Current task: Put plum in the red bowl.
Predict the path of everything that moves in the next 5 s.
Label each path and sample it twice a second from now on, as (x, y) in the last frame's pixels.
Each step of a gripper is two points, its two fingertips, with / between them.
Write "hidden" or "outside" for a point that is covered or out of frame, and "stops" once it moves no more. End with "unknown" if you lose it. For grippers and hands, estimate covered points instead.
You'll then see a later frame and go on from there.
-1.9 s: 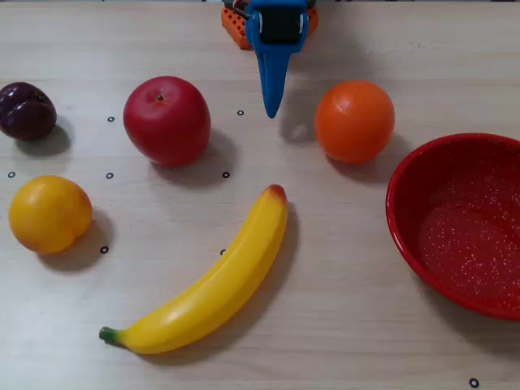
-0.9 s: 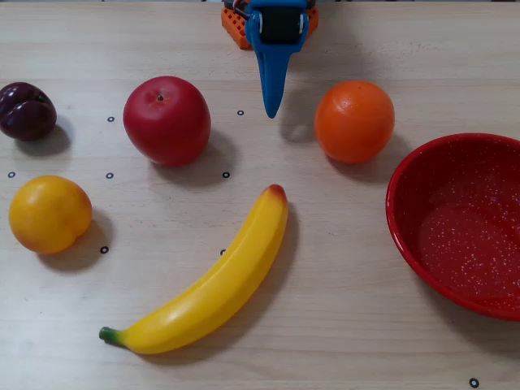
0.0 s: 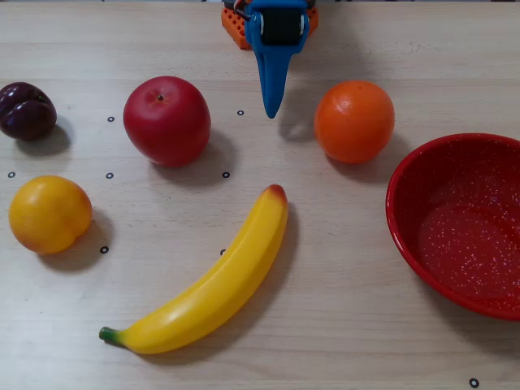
blue robot gripper: (271, 112)/(271, 116) (261, 95)/(260, 99) (245, 73)/(244, 76) (181, 64)/(179, 66) (118, 55)/(114, 56) (52, 48)/(46, 49) (18, 59)/(9, 60) (13, 45)/(3, 69) (20, 36)/(0, 79) (27, 49)/(2, 97) (27, 59)/(2, 108)

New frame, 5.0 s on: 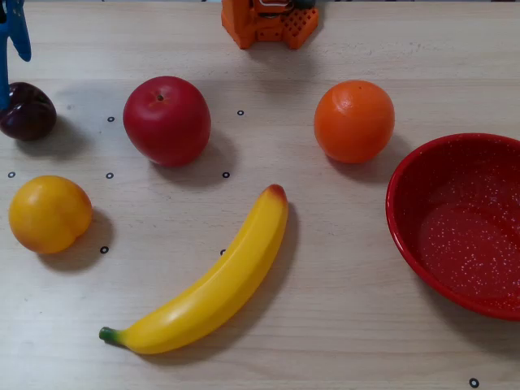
dark purple plum: (27, 111) (27, 111) (27, 111) (27, 111) (27, 111) (27, 115) (30, 116) (34, 114) (31, 114) (30, 115) (38, 112)
blue robot gripper: (27, 59)/(2, 108) (24, 71)/(0, 122) (30, 83)/(7, 133) (32, 90)/(10, 141) (30, 93)/(6, 146) (31, 100)/(11, 154) (32, 102)/(15, 156) (35, 104)/(22, 158) (34, 105)/(25, 154) (33, 105)/(27, 154) (41, 102)/(37, 150)

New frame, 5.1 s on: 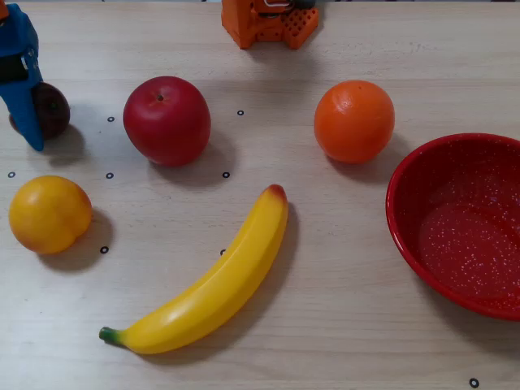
dark purple plum: (40, 111) (35, 88) (58, 86) (88, 89) (221, 90) (353, 90) (470, 99) (485, 162) (470, 202) (481, 259) (472, 236)
blue robot gripper: (43, 101)/(40, 149) (38, 78)/(34, 128) (62, 78)/(61, 130) (92, 85)/(96, 138) (207, 88)/(245, 135) (322, 91)/(393, 132) (430, 108)/(508, 139) (447, 166)/(518, 200) (436, 201)/(514, 240) (447, 205)/(518, 227) (455, 205)/(517, 236)

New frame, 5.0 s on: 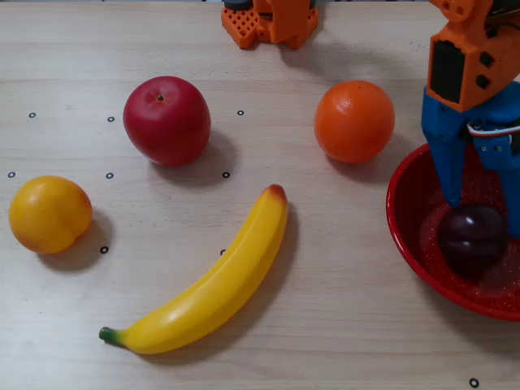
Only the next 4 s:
dark purple plum: (472, 236) (471, 218) (490, 208) (484, 213) (484, 200) (487, 208) (489, 210) stops
blue robot gripper: (455, 205)/(517, 236) (450, 203)/(467, 210) (428, 151)/(437, 151) (334, 101)/(339, 102) (277, 59)/(278, 62) (265, 50)/(266, 53) (262, 69)/(262, 73) (266, 110)/(266, 114) (267, 114)/(267, 118)

